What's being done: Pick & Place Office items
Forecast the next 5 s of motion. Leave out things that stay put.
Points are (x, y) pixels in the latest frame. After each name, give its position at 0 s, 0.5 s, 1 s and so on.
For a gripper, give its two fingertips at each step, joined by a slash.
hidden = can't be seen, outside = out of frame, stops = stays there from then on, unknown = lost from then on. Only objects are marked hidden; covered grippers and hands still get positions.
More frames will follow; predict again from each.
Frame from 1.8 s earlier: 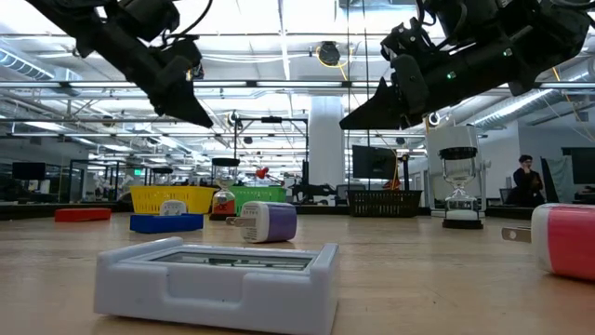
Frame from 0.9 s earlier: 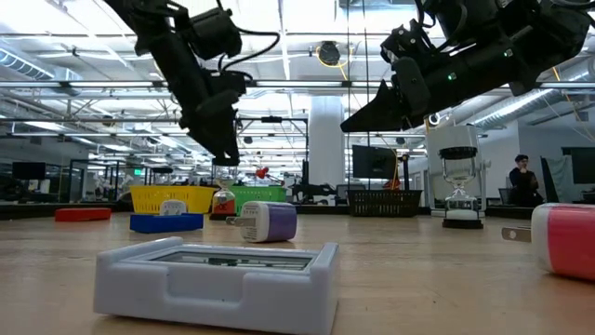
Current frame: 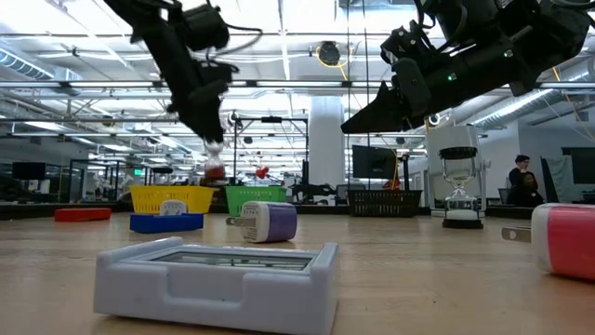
hourglass with red sand: (214, 156) (188, 161) (187, 172) (186, 182) (186, 191) stops
robot's left gripper: (213, 144)/(221, 144) (183, 153)/(196, 155) (179, 172)/(192, 174) (181, 180)/(195, 183) (180, 178)/(199, 183) (197, 157)/(212, 162) (240, 115)/(240, 115) (227, 109)/(227, 108) (216, 118)/(215, 118) stops
robot's right gripper: (342, 129)/(343, 129) (342, 129)/(343, 129) (342, 129)/(343, 129) (342, 129)/(343, 129) (342, 129)/(343, 129) (342, 129)/(343, 129) (341, 126)/(341, 126) (337, 125)/(338, 125) (333, 119)/(334, 120) (328, 96)/(330, 102) (278, 144)/(277, 148)

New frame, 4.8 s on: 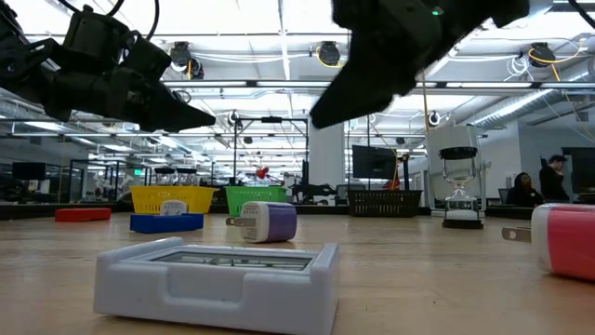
purple and white charger: (266, 221) (266, 221) (270, 214) (285, 179) (363, 155) hidden hidden hidden hidden hidden hidden
robot's left gripper: (214, 120)/(213, 119) (214, 122)/(213, 121) (215, 124)/(213, 123) (214, 124)/(213, 124) (214, 126)/(213, 125) (213, 130)/(212, 130) (213, 130)/(212, 130) (216, 123)/(215, 122) (216, 127)/(215, 125) (212, 125)/(212, 125) (197, 115)/(197, 115)
robot's right gripper: (309, 116)/(311, 124) (271, 188)/(265, 188) (263, 218)/(258, 215) (275, 194)/(275, 193) (364, 130)/(372, 128) (369, 174)/(379, 174) (362, 190)/(373, 191) (360, 178)/(377, 177) (348, 144)/(349, 144) (343, 118)/(343, 118) (344, 98)/(344, 98)

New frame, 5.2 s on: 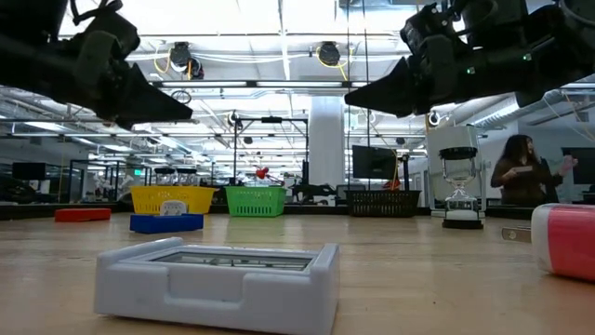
flat red block: (83, 215) (83, 215) (83, 215) (83, 215) (83, 215) (83, 215) (83, 215) (83, 215) (84, 215) (85, 215) (135, 180)
robot's left gripper: (191, 111)/(191, 111) (188, 107)/(188, 107) (129, 121)/(129, 121) (105, 168)/(105, 170) (112, 165)/(117, 167) (108, 167)/(120, 167) (114, 171)/(128, 172) (94, 187)/(111, 190) (86, 200)/(104, 205) (72, 220)/(86, 225) (136, 184)/(144, 184)

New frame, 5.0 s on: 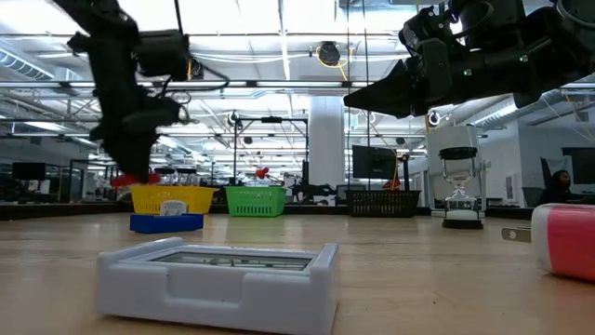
flat red block: (135, 180) (203, 175) (253, 172) hidden hidden hidden hidden hidden hidden hidden hidden
robot's left gripper: (136, 184)/(144, 184) (231, 138)/(239, 138) (258, 176)/(259, 181) (260, 196)/(257, 201) (260, 193)/(256, 202) (253, 169)/(250, 175) (221, 186)/(221, 186) (233, 195)/(233, 195) (228, 164)/(228, 164) (255, 184)/(255, 184) (266, 188)/(266, 188)

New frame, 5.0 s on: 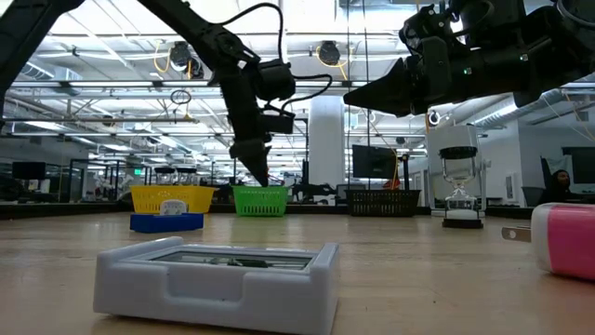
hourglass with white sand: (460, 188) (460, 188) (460, 188) (460, 188) (460, 188) (460, 188) (460, 188) (460, 188) (460, 188) (438, 177) (351, 151)
robot's left gripper: (266, 188)/(266, 188) (271, 165)/(271, 165) (263, 112)/(263, 112) (228, 111)/(228, 110) (225, 111)/(225, 111) (225, 112)/(225, 112) (225, 113)/(225, 112) (225, 113)/(225, 113) (225, 113)/(225, 113) (223, 121)/(223, 120) (209, 133)/(209, 133)
robot's right gripper: (344, 98)/(344, 98) (344, 98)/(344, 98) (344, 98)/(344, 98) (344, 98)/(344, 98) (343, 51)/(343, 52) (349, 69)/(349, 70) (427, 74)/(431, 77) (458, 116)/(473, 121) (453, 173)/(465, 171) (442, 179)/(448, 180) (338, 138)/(346, 144)

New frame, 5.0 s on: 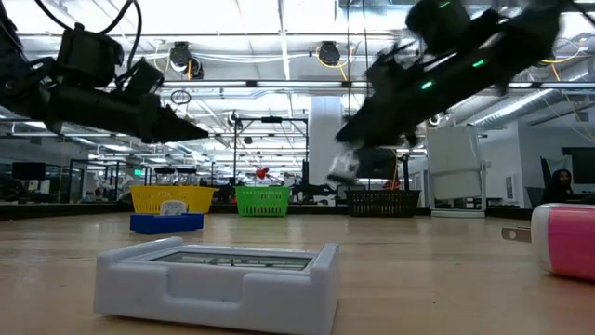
hourglass with white sand: (351, 151) (263, 163) (256, 170) (259, 175) (263, 180) (265, 185) (267, 189) (267, 189) (267, 189) (267, 189) (250, 166)
robot's left gripper: (209, 133)/(209, 133) (204, 140)/(204, 140) (204, 140)/(204, 140) (204, 140)/(204, 140) (204, 140)/(204, 140) (204, 140)/(204, 140) (208, 144)/(208, 144) (236, 132)/(236, 130) (259, 146)/(272, 136) (260, 172)/(276, 174) (263, 174)/(271, 176)
robot's right gripper: (338, 138)/(346, 144) (251, 152)/(262, 155) (246, 161)/(257, 163) (251, 170)/(262, 172) (252, 172)/(263, 174) (250, 172)/(265, 174) (282, 108)/(290, 112) (346, 145)/(346, 145) (346, 139)/(346, 139) stops

